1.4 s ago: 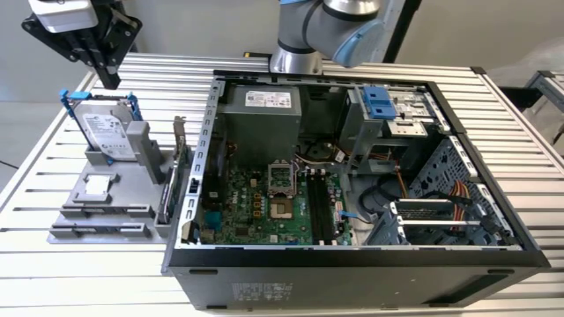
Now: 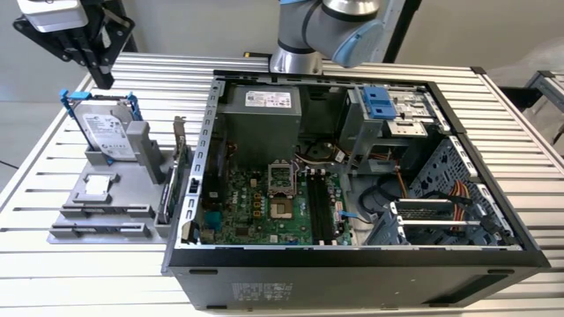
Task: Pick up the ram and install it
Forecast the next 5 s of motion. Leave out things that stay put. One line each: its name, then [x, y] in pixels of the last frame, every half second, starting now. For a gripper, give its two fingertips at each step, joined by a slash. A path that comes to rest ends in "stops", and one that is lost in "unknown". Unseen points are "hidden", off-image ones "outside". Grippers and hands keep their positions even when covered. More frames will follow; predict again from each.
gripper: [108, 84]/[108, 84] [106, 84]/[106, 84] [103, 83]/[103, 83] [100, 83]/[100, 83] [97, 83]/[97, 83] [93, 83]/[93, 83] [89, 83]/[89, 83] [86, 83]/[86, 83] stops

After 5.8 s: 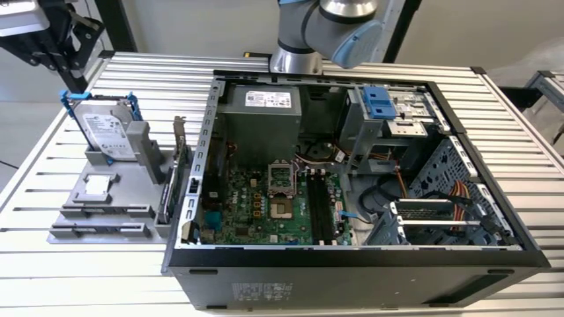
gripper: [81, 87]/[81, 87] [80, 90]/[80, 90] [78, 92]/[78, 92] [77, 95]/[77, 95] [75, 97]/[75, 97] [74, 99]/[74, 99] [72, 102]/[72, 102] [70, 105]/[70, 105] [68, 109]/[68, 109] [65, 113]/[65, 113] [63, 116]/[63, 116]

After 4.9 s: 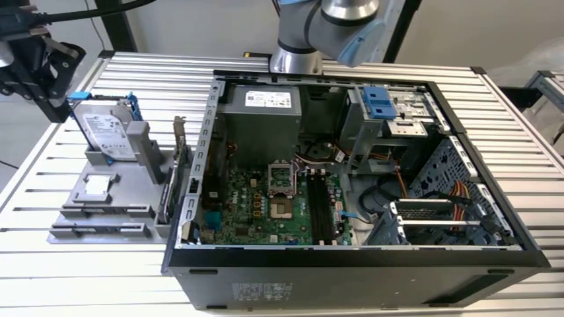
gripper: [63, 116]/[63, 116] [61, 119]/[61, 119] [59, 123]/[59, 123] [56, 127]/[56, 127] [54, 130]/[54, 130] [53, 132]/[53, 132] stops

